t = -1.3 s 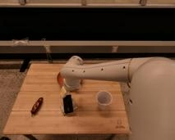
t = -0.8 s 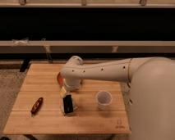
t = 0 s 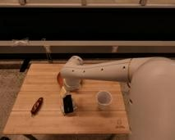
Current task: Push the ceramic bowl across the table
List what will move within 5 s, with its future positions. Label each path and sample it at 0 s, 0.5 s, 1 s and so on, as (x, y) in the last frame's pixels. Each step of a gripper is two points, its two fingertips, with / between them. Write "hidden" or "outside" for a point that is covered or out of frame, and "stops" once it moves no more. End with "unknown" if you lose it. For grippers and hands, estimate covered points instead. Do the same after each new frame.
orange ceramic bowl: (70, 80) (70, 80) (70, 80) (70, 80) (70, 80) (70, 80) (70, 80) (65, 81) (60, 82) (54, 83) (49, 83)
white tube: hidden hidden hidden (71, 79) (71, 79) (71, 79) (71, 79) (65, 80) (60, 81) (55, 82) (50, 83)
robot's right gripper: (78, 89)/(62, 99) (78, 89)/(62, 99) (78, 89)/(62, 99) (75, 85)/(60, 95) (66, 79)/(52, 90) (63, 79)/(49, 90) (62, 83)/(49, 93) (58, 86)/(45, 96) (51, 85)/(38, 96) (44, 85)/(31, 97) (36, 86)/(25, 99)

